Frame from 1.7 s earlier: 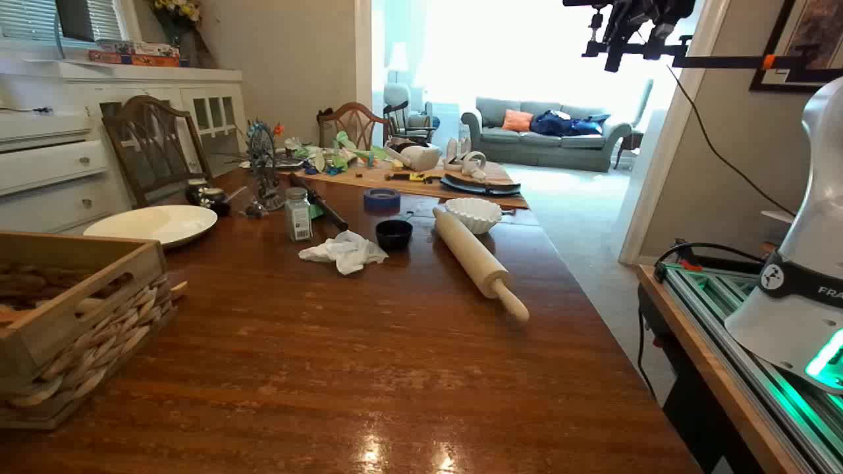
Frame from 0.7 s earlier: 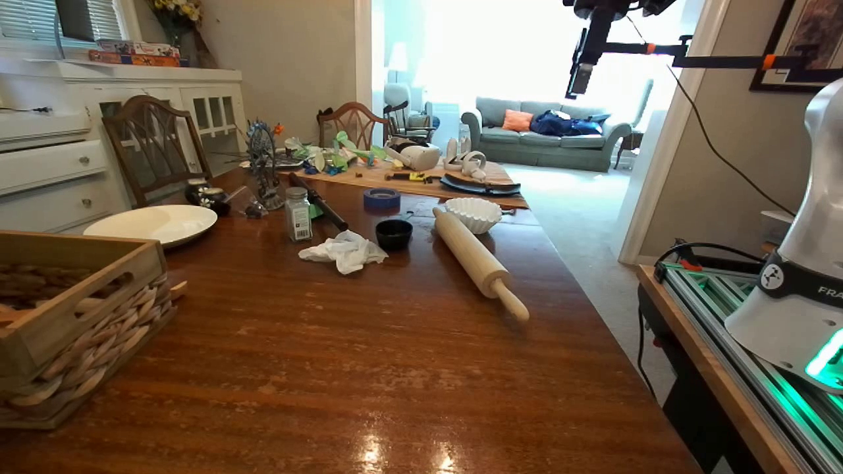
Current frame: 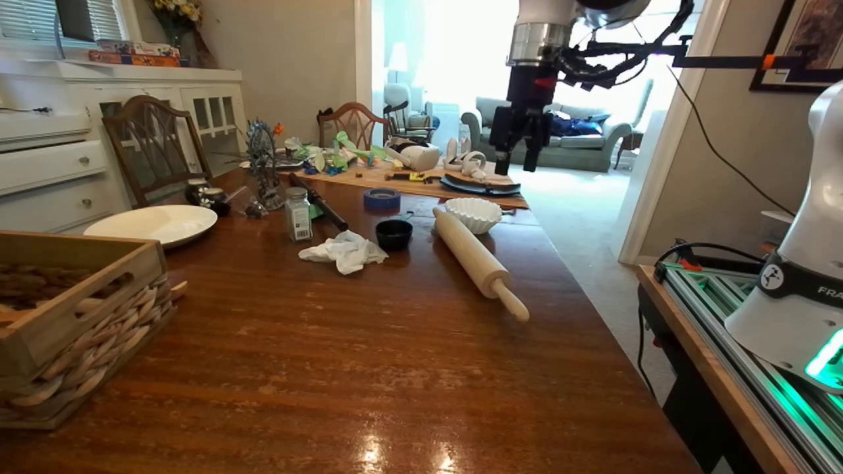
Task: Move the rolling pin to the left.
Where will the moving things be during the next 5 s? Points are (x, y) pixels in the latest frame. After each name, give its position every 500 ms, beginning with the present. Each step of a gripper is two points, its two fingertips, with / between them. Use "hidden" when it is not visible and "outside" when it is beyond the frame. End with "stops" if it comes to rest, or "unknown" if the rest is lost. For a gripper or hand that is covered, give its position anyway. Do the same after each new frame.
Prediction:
gripper: (527, 173)/(502, 177) (523, 196)/(488, 199) (519, 200)/(481, 202) (512, 219)/(472, 220) (508, 229)/(467, 229) (502, 233)/(463, 234) (493, 238)/(454, 239) (484, 245)/(445, 247) (481, 251)/(443, 254) (476, 254)/(446, 257) (474, 255)/(448, 257)

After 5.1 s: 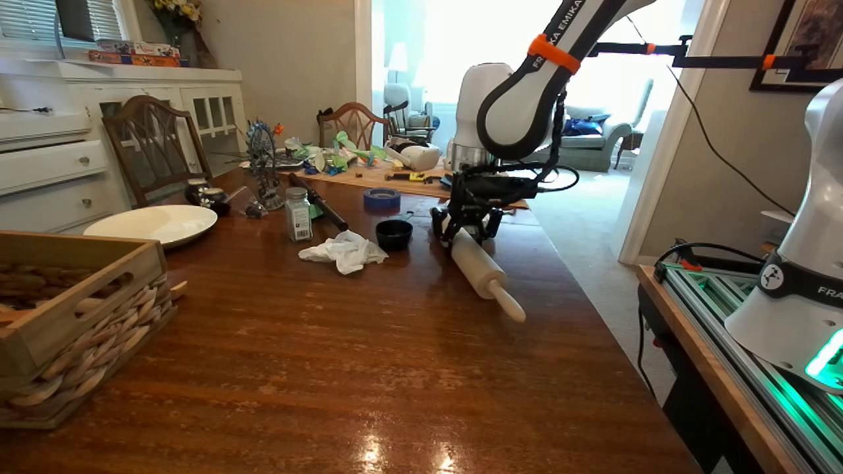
wooden rolling pin: (473, 257) (481, 255) (487, 248) (488, 242) (479, 239) (470, 244) (461, 254) (458, 256) (449, 262) (401, 258) (366, 263)
gripper: (474, 256)/(449, 258) (483, 255)/(457, 257) (487, 248)/(461, 251) (491, 240)/(469, 248) (478, 235)/(461, 246) (467, 244)/(457, 261) (455, 254)/(448, 275) (455, 255)/(447, 275) (445, 261)/(439, 282) (399, 251)/(394, 271) (368, 262)/(361, 284)

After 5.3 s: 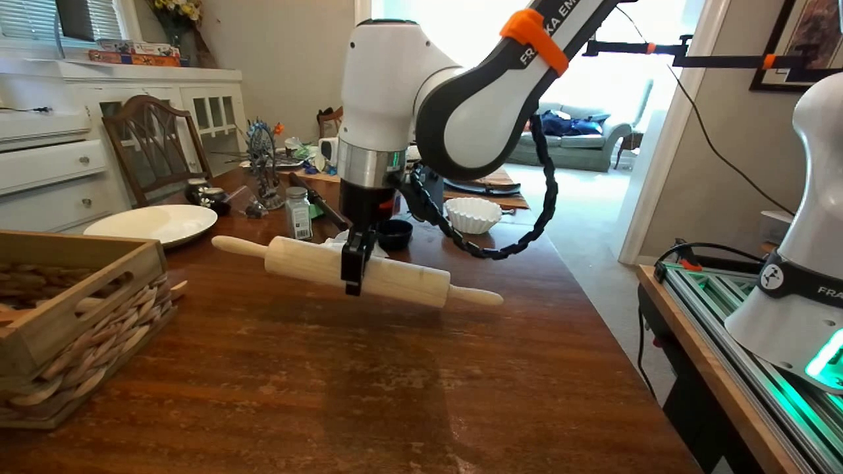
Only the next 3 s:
wooden rolling pin: (357, 273) (353, 281) (355, 285) stops
gripper: (361, 270)/(353, 293) (358, 279)/(351, 302) (358, 281)/(350, 304) (362, 286)/(354, 308) (363, 285)/(355, 310) (359, 254)/(343, 285) (402, 210)/(384, 228)

